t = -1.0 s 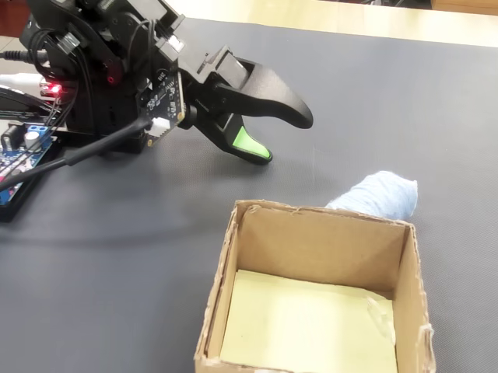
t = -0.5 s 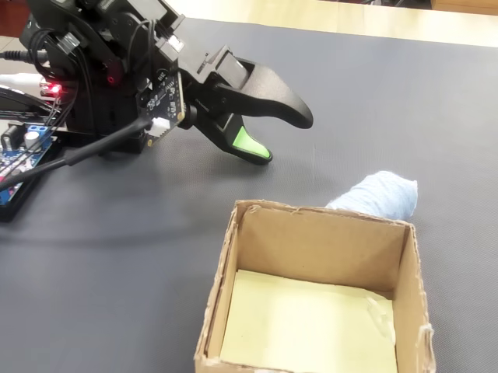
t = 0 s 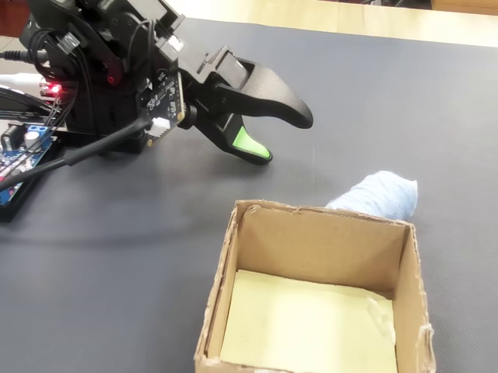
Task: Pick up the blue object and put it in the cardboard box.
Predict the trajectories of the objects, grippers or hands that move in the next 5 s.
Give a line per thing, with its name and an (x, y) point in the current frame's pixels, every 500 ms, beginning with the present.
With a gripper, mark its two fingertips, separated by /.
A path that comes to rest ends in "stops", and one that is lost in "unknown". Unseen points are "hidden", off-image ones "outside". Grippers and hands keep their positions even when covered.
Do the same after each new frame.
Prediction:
light blue yarn spool: (372, 204) (372, 204) (372, 204) (372, 204) (372, 204) (372, 204) (372, 204) (372, 204) (368, 203) (355, 213) (341, 223)
black gripper with green pad: (269, 159)/(310, 124) (269, 159)/(310, 124) (269, 159)/(310, 124) (269, 159)/(310, 124) (278, 152)/(315, 120) (304, 146)/(341, 125) (334, 157)/(384, 151) (358, 211)/(405, 217) (354, 214)/(395, 215) (342, 219)/(379, 219) (330, 224)/(363, 222)

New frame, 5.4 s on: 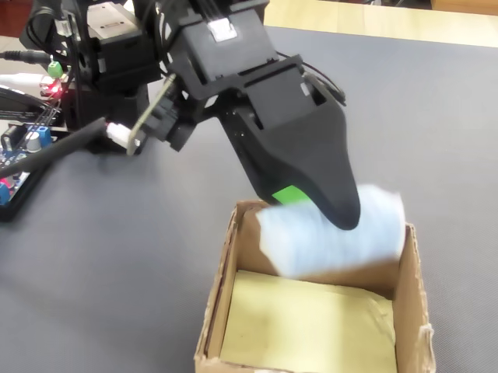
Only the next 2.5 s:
light blue yarn spool: (331, 231) (314, 313) (314, 331) stops
black gripper with green pad: (321, 228)/(350, 225) (321, 220)/(355, 201) (362, 121)/(398, 71) (310, 130)/(347, 85) (277, 146)/(318, 108) (271, 151)/(312, 114)

